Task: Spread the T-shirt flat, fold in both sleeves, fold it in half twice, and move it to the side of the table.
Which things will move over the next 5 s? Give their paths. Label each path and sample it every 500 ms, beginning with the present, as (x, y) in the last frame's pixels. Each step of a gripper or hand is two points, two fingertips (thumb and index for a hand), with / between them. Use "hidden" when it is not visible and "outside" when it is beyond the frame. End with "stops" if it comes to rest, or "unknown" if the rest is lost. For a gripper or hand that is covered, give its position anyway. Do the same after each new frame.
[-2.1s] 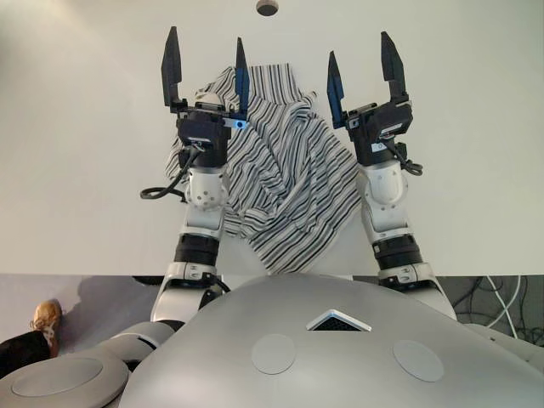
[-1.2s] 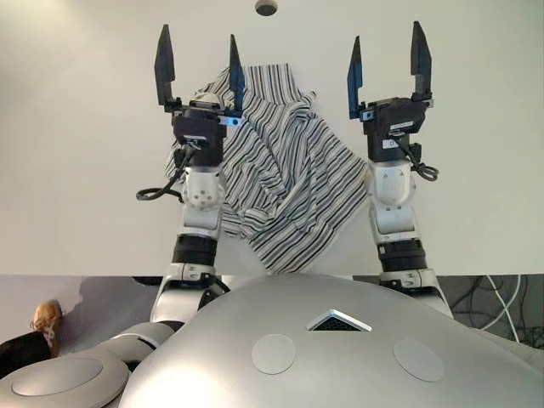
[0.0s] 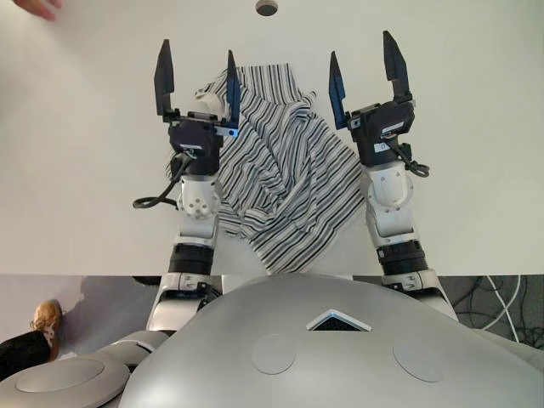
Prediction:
striped T-shirt: (274, 165) (274, 165) (274, 165) (278, 161) (301, 143) (309, 139) (303, 139) (296, 139) (294, 141) (295, 144) (295, 150)
left gripper: (167, 39)/(230, 49) (201, 73)/(246, 101) (188, 107)/(215, 138) (198, 107)/(212, 139) (221, 64)/(228, 96) (257, 22)/(269, 61) (252, 73)/(261, 111) (247, 123)/(253, 160) (236, 120)/(244, 156) (221, 82)/(234, 117) (231, 55)/(240, 91)
right gripper: (333, 50)/(385, 31) (333, 48)/(378, 19) (289, 64)/(305, 26) (291, 88)/(291, 55) (355, 79)/(370, 45) (371, 76)/(394, 44) (363, 130)/(378, 98) (355, 183)/(361, 151) (348, 205)/(351, 173) (341, 204)/(345, 173) (335, 219)/(337, 188)
human hand: (54, 19)/(60, 6) (64, 25)/(69, 14) outside outside outside outside outside outside outside outside outside

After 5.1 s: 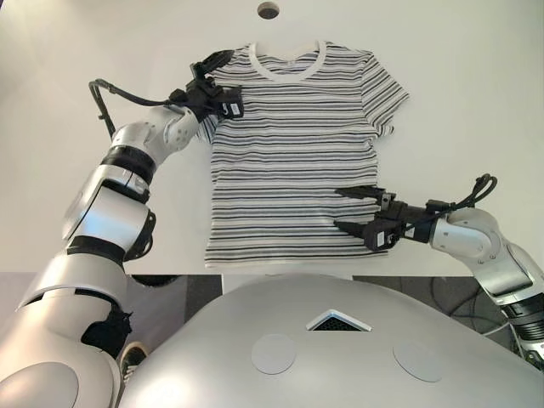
left gripper: (235, 50)/(241, 87) (207, 22)/(234, 60) (201, 43)/(220, 79) (195, 64)/(206, 97) (186, 77)/(192, 108) (180, 80)/(187, 113) (118, 53)/(156, 75) (133, 74)/(170, 78) (182, 109)/(202, 102) (183, 101)/(194, 93) (182, 91)/(187, 87)
right gripper: (333, 223)/(335, 191) (348, 193)/(360, 155) (361, 147)/(377, 109) (373, 100)/(394, 63) (385, 78)/(408, 43) (389, 84)/(410, 52) (430, 27)/(479, 16) (438, 13)/(499, 0) (422, 28)/(479, 0) (413, 33)/(468, 0) (407, 36)/(463, 1)

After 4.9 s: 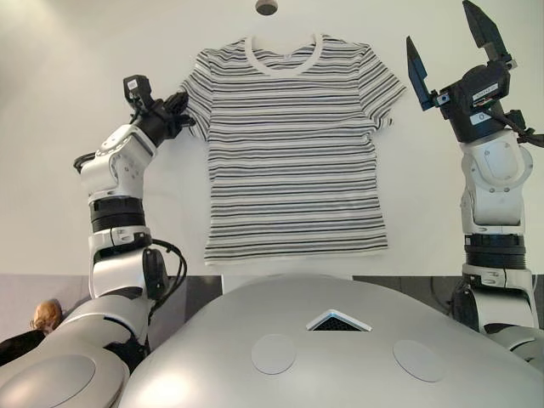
left gripper: (182, 97)/(187, 93) (194, 73)/(200, 71) (252, 76)/(259, 77) (255, 49)/(267, 59) (209, 25)/(223, 33) (211, 20)/(227, 29) (212, 20)/(229, 30) (215, 23)/(231, 32) (230, 34)/(245, 43) (222, 72)/(235, 86) (207, 208)/(210, 219)
right gripper: (408, 36)/(464, 1) (401, 41)/(455, 6) (391, 60)/(438, 29) (424, 85)/(460, 77) (390, 93)/(411, 94) (381, 88)/(400, 91) (391, 88)/(395, 99) (375, 68)/(379, 70) (321, 82)/(328, 79) (342, 99)/(349, 91) (395, 225)/(397, 216)

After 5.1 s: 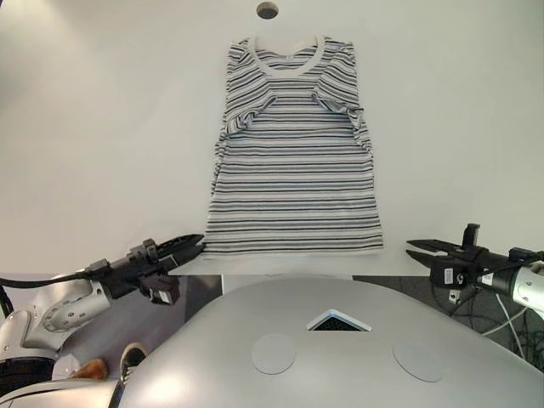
striped T-shirt: (292, 153) (292, 153) (288, 155) (288, 155) (288, 155) (288, 155) (288, 155) (290, 155) (293, 169) (293, 168) (291, 132)
left gripper: (204, 235)/(205, 246) (202, 235)/(202, 248) (182, 220)/(181, 234) (202, 240)/(196, 253) (215, 242)/(207, 253) (217, 243)/(210, 252) (218, 243)/(210, 252) (219, 236)/(212, 247) (216, 245)/(209, 260) (207, 207)/(202, 222) (208, 94)/(209, 105)
right gripper: (405, 250)/(406, 241) (396, 242)/(398, 227) (397, 238)/(398, 223) (390, 234)/(390, 218) (386, 238)/(386, 222) (376, 247)/(374, 231) (370, 249)/(365, 238) (377, 245)/(368, 236) (397, 245)/(385, 234) (404, 190)/(395, 178) (381, 90)/(380, 78)

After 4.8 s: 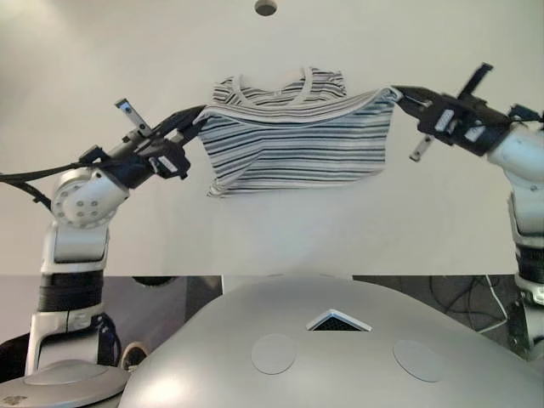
striped T-shirt: (294, 136) (286, 127) (286, 121) (288, 125) (291, 136) (294, 147) (293, 144) (291, 142) (290, 140) stops
left gripper: (207, 105)/(208, 117) (209, 76)/(210, 88) (191, 55)/(207, 78) (188, 36)/(213, 66) (194, 20)/(226, 53) (201, 3)/(239, 40) (225, 74)/(244, 106) (250, 145)/(250, 173) (265, 189)/(253, 212) (266, 193)/(254, 211) (266, 198)/(254, 210)
right gripper: (394, 98)/(391, 86) (363, 77)/(365, 67) (373, 45)/(390, 32) (362, 65)/(378, 49) (337, 119)/(342, 102) (313, 173)/(306, 154) (335, 181)/(333, 161) (357, 189)/(361, 168) (367, 194)/(369, 170) (357, 194)/(350, 165) (347, 194)/(330, 161)

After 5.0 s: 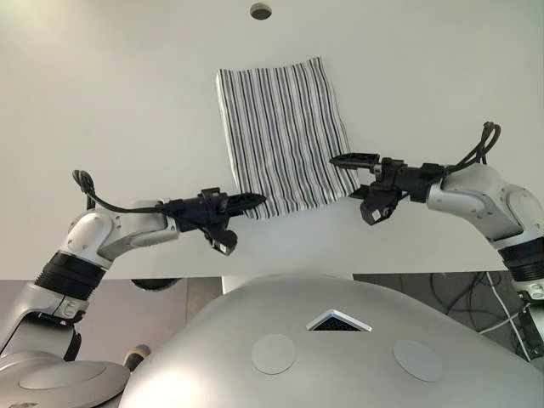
striped T-shirt: (286, 140) (293, 148) (300, 156) (302, 161) (303, 165) (309, 157) (312, 153) (347, 128) (418, 93) (465, 100) (493, 104)
left gripper: (266, 198)/(254, 210) (268, 207)/(257, 216) (270, 215)/(260, 222) (263, 189)/(256, 197) (253, 154)/(249, 164) (236, 115)/(245, 137) (215, 66)/(240, 96) (209, 45)/(242, 75) (199, 41)/(237, 68) (173, 23)/(220, 40) (157, 13)/(210, 23)
right gripper: (347, 194)/(330, 161) (351, 205)/(338, 183) (356, 216)/(345, 205) (353, 192)/(344, 184) (348, 160)/(341, 152) (345, 134)/(347, 119) (318, 135)/(322, 118) (331, 130)/(330, 114) (394, 82)/(396, 69) (390, 49)/(405, 42) (388, 29)/(411, 25)

